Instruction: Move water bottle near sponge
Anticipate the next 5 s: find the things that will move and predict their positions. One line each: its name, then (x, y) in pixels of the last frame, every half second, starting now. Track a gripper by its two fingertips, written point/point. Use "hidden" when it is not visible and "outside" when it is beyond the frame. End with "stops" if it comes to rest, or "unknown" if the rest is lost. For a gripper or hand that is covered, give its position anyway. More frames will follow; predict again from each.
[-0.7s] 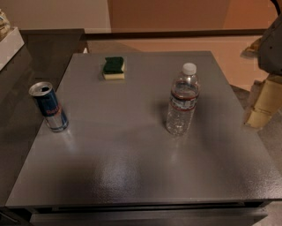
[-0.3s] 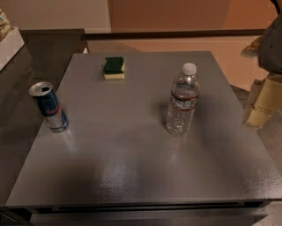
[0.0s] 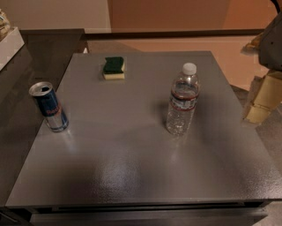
clear plastic water bottle: (182, 101) (182, 101) (182, 101) (182, 101) (182, 101) (182, 101) (183, 101) (182, 96) (176, 83) (169, 72) (162, 64)
robot gripper with beige fingers: (247, 124)/(242, 51) (231, 117)/(229, 51) (218, 115)/(217, 54) (206, 115)/(204, 56) (198, 117)/(193, 57) (191, 117)/(187, 62) (186, 111)/(185, 72) (181, 102)/(183, 75) (174, 88)/(177, 63) (166, 76)/(169, 52) (159, 67)/(162, 45)

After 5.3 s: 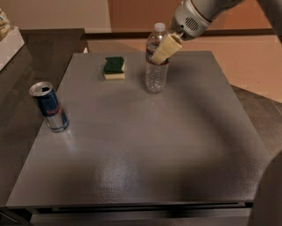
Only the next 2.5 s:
clear plastic water bottle: (157, 59) (150, 51) (142, 45) (138, 45) (135, 46) (134, 46)
robot gripper with beige fingers: (153, 61)/(157, 40) (145, 52)/(149, 32) (137, 46)/(141, 28) (133, 46)/(137, 28) (130, 47)/(133, 29) (128, 48)/(132, 30)

